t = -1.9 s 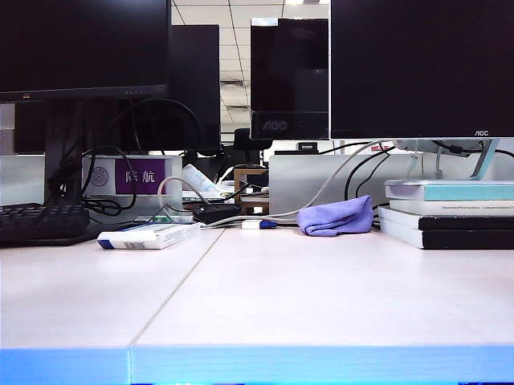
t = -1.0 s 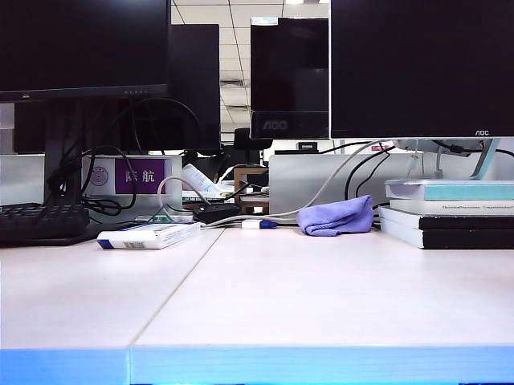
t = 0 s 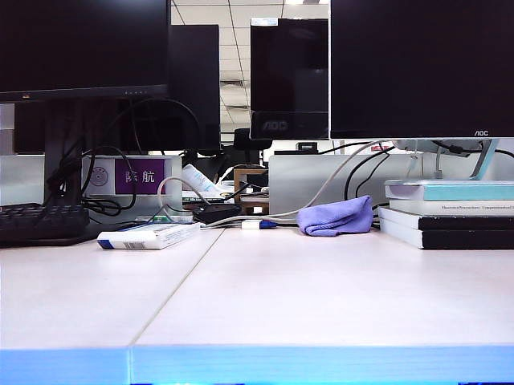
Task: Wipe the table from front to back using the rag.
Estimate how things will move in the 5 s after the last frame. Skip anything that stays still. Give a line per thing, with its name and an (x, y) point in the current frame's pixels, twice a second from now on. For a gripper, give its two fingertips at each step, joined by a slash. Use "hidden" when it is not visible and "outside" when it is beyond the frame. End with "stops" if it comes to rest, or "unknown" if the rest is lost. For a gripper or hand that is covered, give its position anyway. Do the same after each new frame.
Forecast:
robot's right gripper: outside outside outside (350, 28)/(353, 28) (322, 97)/(324, 97) (315, 196)/(328, 195) (311, 220)/(316, 219) (310, 229)/(314, 228) (319, 241)/(320, 240) (310, 246)/(311, 245) (312, 247)/(313, 247)

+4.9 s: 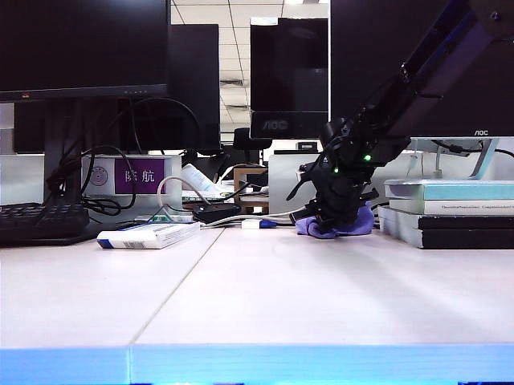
purple rag: (336, 221) (342, 223) (344, 225) (349, 228) (372, 240) (383, 248) (389, 261) (393, 272) (394, 279) (399, 286) (407, 293)
robot's right gripper: (312, 247)/(313, 247) (318, 250)/(319, 249) (320, 251)/(322, 251) (322, 256)/(323, 256) (358, 274)/(360, 274) (372, 283)/(373, 282) (379, 307)/(381, 307) (381, 319)/(383, 318) (391, 330)/(394, 329) (397, 342)/(399, 342) (412, 352)/(415, 352)

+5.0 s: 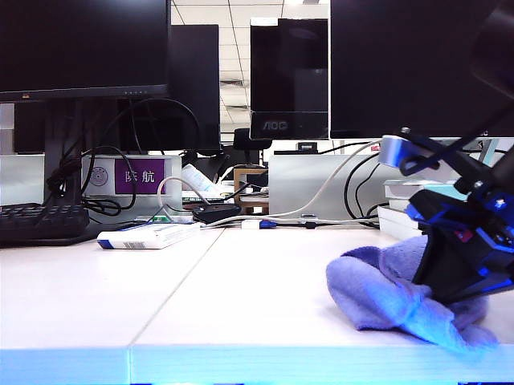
purple rag: (408, 294) (416, 300) (429, 294) (421, 272) (418, 251) (415, 243) (405, 268) stops
robot's right gripper: (412, 352)/(416, 352) (399, 344)/(431, 347) (400, 308)/(429, 311) (385, 250)/(394, 252) (361, 189)/(367, 191) (352, 163)/(375, 170) (374, 46)/(376, 47) outside outside outside outside

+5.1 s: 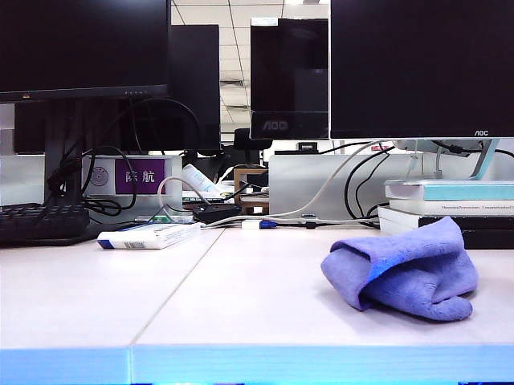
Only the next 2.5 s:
robot's left gripper: outside (1, 6)/(2, 5) outside outside outside outside

